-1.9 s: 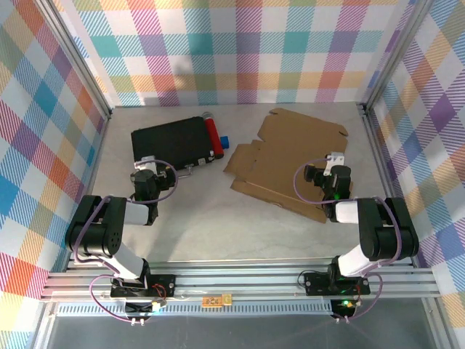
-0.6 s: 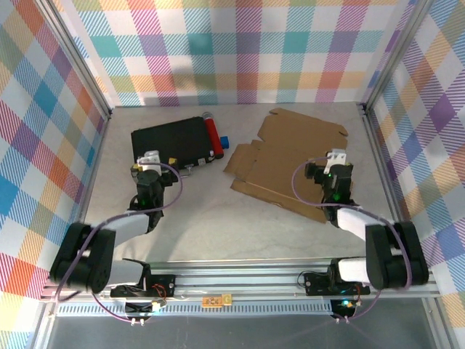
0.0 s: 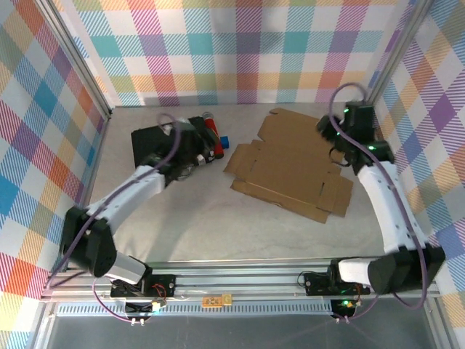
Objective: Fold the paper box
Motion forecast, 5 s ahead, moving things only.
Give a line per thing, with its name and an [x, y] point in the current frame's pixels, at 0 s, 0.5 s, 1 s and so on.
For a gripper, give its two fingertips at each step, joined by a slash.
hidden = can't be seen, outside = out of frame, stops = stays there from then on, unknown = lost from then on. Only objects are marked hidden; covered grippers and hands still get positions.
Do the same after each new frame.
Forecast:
brown cardboard box: [292, 166] [292, 166] [291, 164] [294, 161] [298, 147] [295, 143] [294, 136] [304, 125] [288, 144] [271, 162] [271, 155]
robot's left gripper: [199, 147]/[213, 136] [227, 182]/[236, 174] [233, 173]/[235, 172] [239, 163]/[239, 163] [244, 152]/[244, 151] [244, 150]/[244, 150] [240, 154]/[245, 142] [194, 122]/[202, 107] [177, 116]/[186, 102] [198, 128]/[207, 116] [223, 119]/[230, 109]
robot's right gripper: [324, 123]/[332, 130] [299, 160]/[306, 168] [295, 167]/[301, 175] [297, 184]/[299, 205] [297, 178]/[294, 200] [296, 174]/[295, 185] [300, 163]/[300, 163] [321, 108]/[321, 109] [311, 79]/[311, 80] [281, 119]/[282, 119] [284, 112]/[284, 113]

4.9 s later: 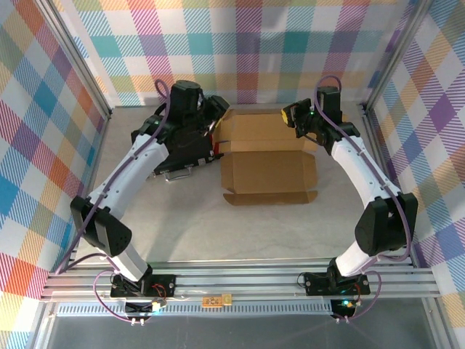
brown cardboard box: [272, 154] [269, 156] [274, 158] [278, 160] [278, 162] [278, 163] [278, 165] [274, 168] [270, 171] [267, 172] [265, 170]
robot's left gripper: [221, 118]/[227, 107] [231, 119]/[239, 110] [238, 121]/[245, 114] [187, 158]/[190, 155] [212, 161]/[214, 159] [223, 150]/[225, 147] [228, 156]/[235, 150] [226, 164]/[239, 161] [194, 160]/[207, 158] [189, 169]/[202, 165] [191, 172]/[203, 170]
robot's right gripper: [284, 112]/[284, 112] [283, 113]/[283, 114] [284, 117]/[284, 117] [295, 117]/[295, 118] [298, 120]/[298, 121] [299, 118]/[299, 119] [302, 114]/[302, 115] [302, 118]/[302, 118] [294, 121]/[294, 122] [274, 137]/[274, 137] [270, 131]/[270, 132]

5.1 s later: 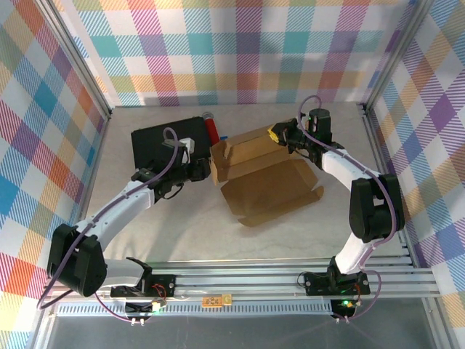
robot's left gripper: [194, 168]/[206, 167] [207, 164]/[217, 167] [209, 166]/[219, 172] [207, 167]/[229, 178] [207, 166]/[217, 167] [202, 161]/[224, 161] [197, 168]/[208, 170] [214, 169]/[221, 175] [222, 170]/[229, 175] [222, 168]/[231, 173] [222, 168]/[233, 172]
robot's right gripper: [269, 130]/[269, 131] [268, 132]/[269, 133] [267, 132]/[267, 132] [267, 131]/[268, 132] [268, 130]/[268, 130] [268, 130]/[268, 130] [266, 132]/[266, 133] [265, 133]/[265, 134] [264, 133]/[264, 133] [263, 137]/[263, 137] [263, 139]/[263, 139]

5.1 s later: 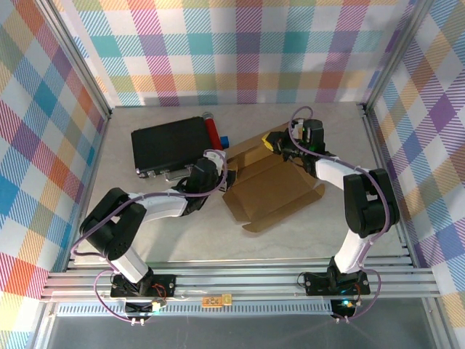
brown cardboard box: [271, 177] [270, 177] [268, 178] [266, 182] [257, 181] [252, 182] [252, 182] [251, 182] [249, 181] [247, 181] [241, 180]
robot's left gripper: [221, 167]/[233, 171] [221, 164]/[228, 165] [221, 160]/[222, 160] [219, 159]/[220, 159] [210, 160]/[211, 160] [207, 158]/[208, 159] [208, 159]/[209, 159] [206, 158]/[207, 159] [199, 153]/[200, 153] [198, 154]/[199, 154] [195, 152]/[196, 152]
robot's right gripper: [263, 139]/[263, 139] [263, 137]/[263, 138] [265, 137]/[265, 137] [265, 139]/[266, 139] [282, 119]/[287, 133] [299, 125]/[305, 136] [286, 135]/[292, 144] [287, 138]/[288, 139] [298, 144]/[303, 155] [286, 162]/[290, 167] [276, 160]/[277, 161]

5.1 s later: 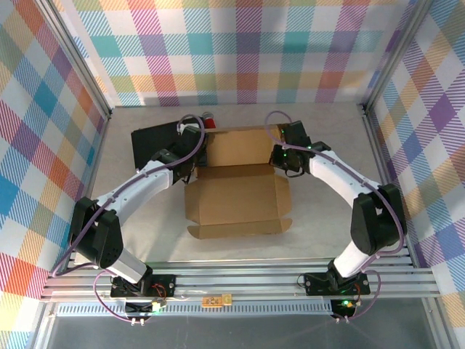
brown cardboard box: [239, 180] [245, 176] [246, 175] [247, 165] [247, 157] [244, 157] [245, 160] stops
robot's left gripper: [195, 152]/[196, 152] [195, 152]/[196, 152] [195, 152]/[196, 152] [195, 145]/[196, 145] [203, 144]/[203, 144] [200, 144]/[201, 143] [199, 146]/[200, 146] [197, 149]/[198, 149] [196, 149]/[197, 149] [194, 150]/[195, 150] [195, 146]/[196, 146]
robot's right gripper: [274, 160]/[274, 161] [264, 159]/[271, 159] [319, 110]/[329, 119] [305, 122]/[305, 129] [291, 101]/[290, 108] [282, 103]/[282, 109] [270, 109]/[273, 112] [263, 120]/[274, 118] [263, 119]/[275, 115] [268, 118]/[270, 118] [271, 115]/[273, 114]

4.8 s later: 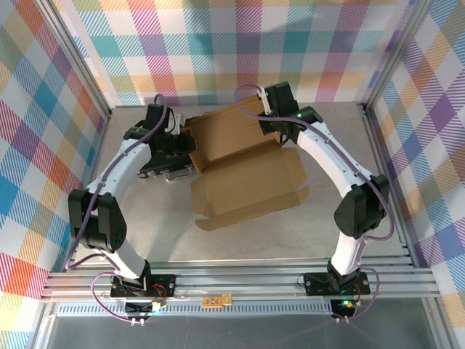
brown cardboard box: [244, 161] [250, 162] [246, 167] [246, 169] [248, 169] [244, 173] [241, 174] [239, 170] stops
robot's left gripper: [194, 148]/[195, 147] [196, 149]/[197, 149] [194, 150]/[194, 150] [193, 151]/[194, 151] [195, 149]/[196, 149] [192, 149]/[192, 149] [192, 154]/[193, 154] [186, 153]/[187, 153] stops
robot's right gripper: [269, 117]/[271, 116] [273, 117]/[275, 116] [270, 123]/[275, 121] [274, 128]/[281, 126] [280, 126]/[282, 126] [277, 127]/[279, 127] [275, 133]/[277, 132] [271, 146]/[278, 143] [268, 137]/[281, 135] [262, 138]/[269, 136] [266, 136]/[267, 136]

